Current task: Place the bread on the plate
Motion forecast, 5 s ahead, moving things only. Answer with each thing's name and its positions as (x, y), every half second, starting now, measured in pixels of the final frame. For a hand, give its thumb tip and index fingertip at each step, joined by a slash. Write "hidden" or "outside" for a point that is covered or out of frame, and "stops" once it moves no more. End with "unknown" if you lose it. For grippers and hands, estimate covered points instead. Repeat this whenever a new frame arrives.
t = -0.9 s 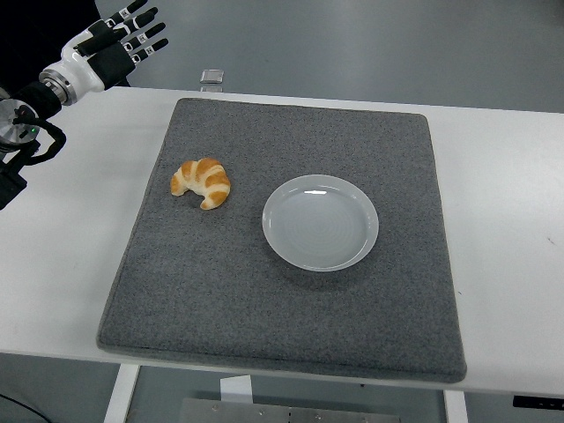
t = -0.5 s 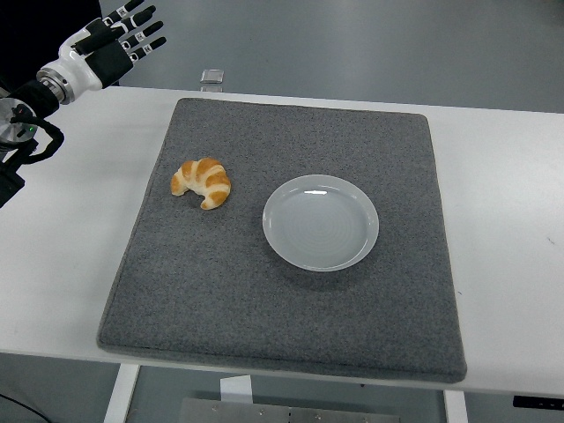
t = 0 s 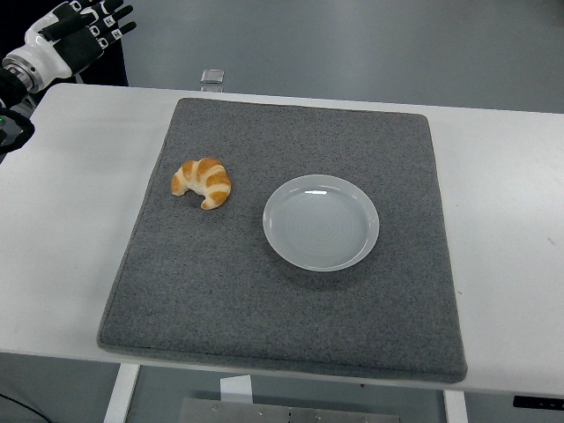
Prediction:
croissant: (202, 182) (202, 182) (202, 182) (202, 182) (202, 182) (202, 182) (202, 182) (202, 182) (204, 181) (206, 174) (197, 138)
black and white robot hand: (95, 17)/(107, 0) (98, 15)/(122, 0) (130, 31)/(137, 5) (148, 111)/(173, 35) (161, 150)/(193, 80) (183, 187)/(217, 125) (198, 198)/(228, 143) (201, 199)/(233, 147) (207, 199)/(239, 159) (209, 190)/(233, 168) (201, 155)/(225, 133)

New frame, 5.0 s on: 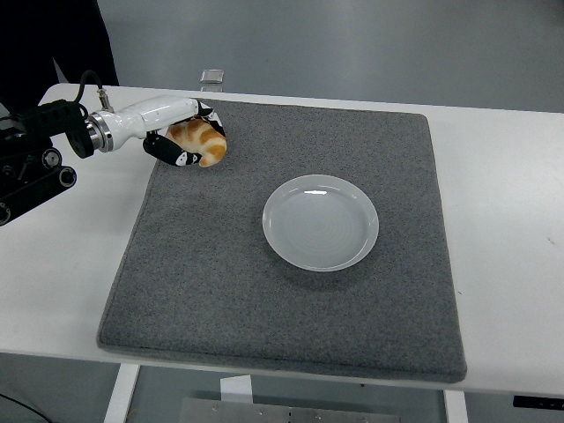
croissant: (197, 141) (194, 77) (242, 69) (295, 97) (319, 140) (314, 187) (308, 208) (308, 214) stops
black and white robot hand: (201, 158)/(226, 136) (197, 96)/(224, 71) (242, 89)/(277, 64) (294, 117)/(330, 94) (319, 159)/(353, 141) (314, 202)/(344, 188) (307, 222)/(336, 209) (307, 228)/(344, 209) (301, 231)/(357, 183) (291, 173)/(331, 107) (266, 78)/(271, 9)

